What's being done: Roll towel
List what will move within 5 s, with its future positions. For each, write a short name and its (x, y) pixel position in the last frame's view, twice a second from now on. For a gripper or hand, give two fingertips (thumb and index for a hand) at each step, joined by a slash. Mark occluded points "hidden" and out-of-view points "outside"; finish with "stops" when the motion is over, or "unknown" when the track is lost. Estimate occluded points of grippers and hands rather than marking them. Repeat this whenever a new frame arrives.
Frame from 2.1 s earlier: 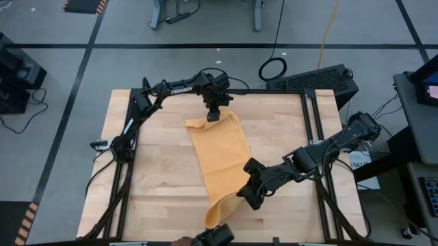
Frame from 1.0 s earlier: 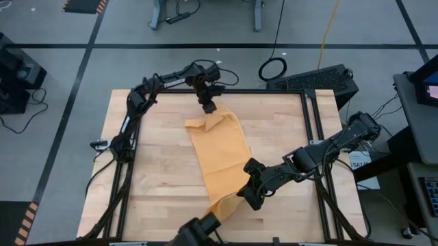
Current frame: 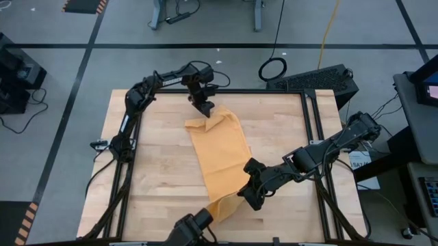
orange towel: (221, 161) (221, 161) (221, 161) (221, 161) (223, 158) (225, 156) stops
robot's left gripper: (203, 114)/(209, 118) (206, 116)/(211, 119) (206, 117)/(209, 118) (206, 116)/(207, 117) (226, 91)/(226, 91) (233, 94)/(233, 94) (241, 96)/(241, 96) (241, 96)/(241, 98) (232, 89)/(235, 95) (205, 88)/(208, 91) (197, 96)/(202, 99)

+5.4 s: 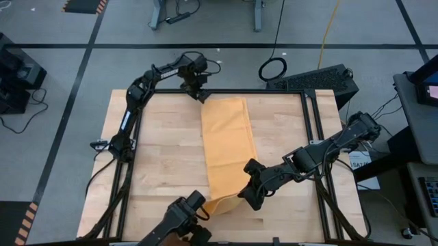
orange towel: (227, 153) (226, 152) (215, 147) (211, 151) (211, 152) (211, 156) (212, 159) (213, 162) (214, 165) (214, 165) (217, 161)
operator's hand: (190, 242)/(183, 232) outside (175, 240)/(171, 231) outside outside outside outside outside outside outside outside
robot's left gripper: (197, 100)/(203, 103) (201, 105)/(201, 106) (190, 98)/(190, 98) (185, 97)/(188, 102) (201, 89)/(206, 97) (213, 107)/(216, 114) (203, 117)/(205, 125) (194, 132)/(198, 143) (182, 104)/(190, 108) (182, 105)/(190, 108) (196, 100)/(196, 100)
robot's right gripper: (239, 195)/(239, 195) (238, 195)/(238, 195) (219, 193)/(219, 193) (211, 204)/(211, 204) (212, 206)/(212, 206) (216, 210)/(216, 210) (219, 212)/(219, 212) (235, 218)/(235, 218) (236, 221)/(236, 221) (232, 215)/(232, 215) (229, 211)/(230, 211)

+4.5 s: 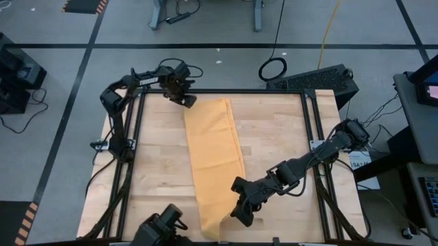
orange towel: (214, 165) (217, 161) (216, 135) (216, 124) (210, 133) (208, 139) (211, 140) (214, 140) stops
robot's left gripper: (182, 105)/(190, 108) (196, 100)/(196, 100) (201, 69)/(201, 69) (203, 50)/(203, 50) (192, 80)/(195, 82) (193, 67)/(201, 71) (202, 95)/(206, 101) (192, 131)/(196, 137) (185, 151)/(189, 157) (194, 145)/(197, 153) (206, 180)/(207, 189)
robot's right gripper: (232, 215)/(232, 215) (229, 211)/(230, 211) (222, 194)/(222, 194) (218, 183)/(218, 183) (217, 180)/(217, 179) (218, 181)/(218, 181) (234, 176)/(234, 176) (237, 182)/(237, 182) (237, 184)/(237, 184) (237, 181)/(237, 181) (237, 174)/(237, 173)

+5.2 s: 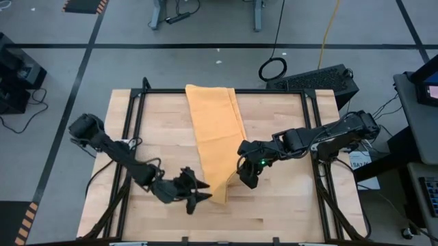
orange towel: (218, 139) (218, 138) (217, 136) (217, 134) (216, 135) (217, 139) (218, 143) (218, 147) (218, 151) stops
robot's left gripper: (210, 187)/(212, 196) (214, 189)/(218, 197) (197, 164)/(203, 171) (205, 170)/(210, 178) (212, 171)/(219, 181) (210, 177)/(211, 178) (200, 184)/(200, 184) (195, 196)/(195, 196) (191, 208)/(191, 208) (190, 201)/(190, 201) (187, 203)/(188, 209)
robot's right gripper: (238, 172)/(238, 172) (235, 161)/(235, 161) (235, 158)/(235, 158) (233, 150)/(233, 150) (232, 148)/(233, 148) (234, 155)/(234, 155) (245, 190)/(245, 190) (243, 208)/(243, 208) (241, 215)/(241, 215) (238, 212)/(238, 211) (237, 210)/(237, 210)

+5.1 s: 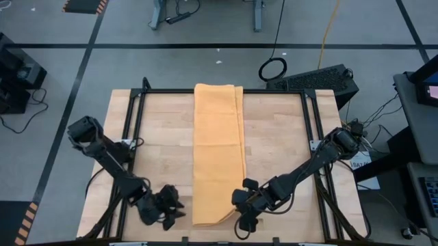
orange towel: (218, 154) (218, 154) (218, 154) (218, 154) (218, 154) (218, 154) (218, 154) (218, 154) (219, 158) (220, 163) (221, 169)
robot's left gripper: (184, 208)/(185, 215) (189, 224)/(187, 236) (197, 222)/(193, 233) (195, 221)/(190, 230) (191, 222)/(187, 232) (197, 218)/(191, 225) (196, 222)/(191, 228) (196, 224)/(195, 224) (197, 224)/(197, 224) (198, 216)/(198, 216) (193, 238)/(193, 238)
robot's right gripper: (237, 209)/(237, 209) (233, 204)/(233, 204) (234, 205)/(234, 205) (234, 206)/(234, 206) (233, 214)/(233, 214) (234, 214)/(234, 214) (234, 214)/(234, 214) (234, 214)/(234, 214) (239, 226)/(239, 225) (243, 220)/(243, 220) (245, 236)/(245, 235)

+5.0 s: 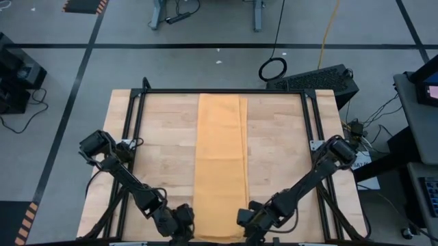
orange towel: (221, 169) (221, 170) (222, 164) (222, 150) (220, 124) (219, 99) (219, 76) (222, 59) (224, 46) (223, 64) (224, 100)
robot's left gripper: (193, 238)/(193, 238) (194, 231)/(194, 231) (193, 237)/(193, 237) (199, 157)/(199, 157) (179, 52)/(180, 52) (185, 26)/(185, 26) (175, 67)/(175, 67) (179, 1)/(179, 1) outside (196, 41)/(196, 41) (187, 86)/(187, 86)
robot's right gripper: (245, 236)/(245, 235) (246, 233)/(246, 233) (245, 232)/(245, 231) (243, 161)/(243, 161) (245, 44)/(245, 44) (251, 14)/(251, 14) (242, 65)/(242, 65) outside outside (252, 28)/(252, 28) (243, 72)/(243, 72)

